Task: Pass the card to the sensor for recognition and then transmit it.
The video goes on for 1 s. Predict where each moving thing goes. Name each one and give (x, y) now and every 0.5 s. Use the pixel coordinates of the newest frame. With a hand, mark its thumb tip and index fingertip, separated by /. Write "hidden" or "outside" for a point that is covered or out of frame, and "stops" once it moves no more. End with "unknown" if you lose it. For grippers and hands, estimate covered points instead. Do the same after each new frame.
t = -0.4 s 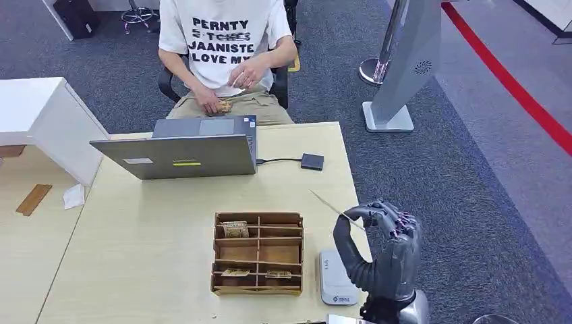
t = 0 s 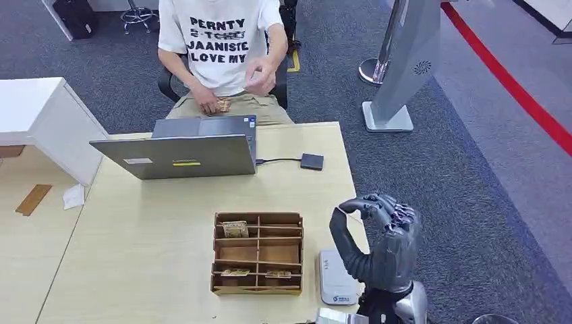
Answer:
thin tan card: (335, 207) (281, 121) (265, 114)
robot hand: (337, 210)/(341, 207) (283, 126)/(285, 120) (265, 119)/(264, 111)
human hand on the right: (247, 77)/(245, 86) (255, 86)/(255, 100) (261, 77)/(253, 101)

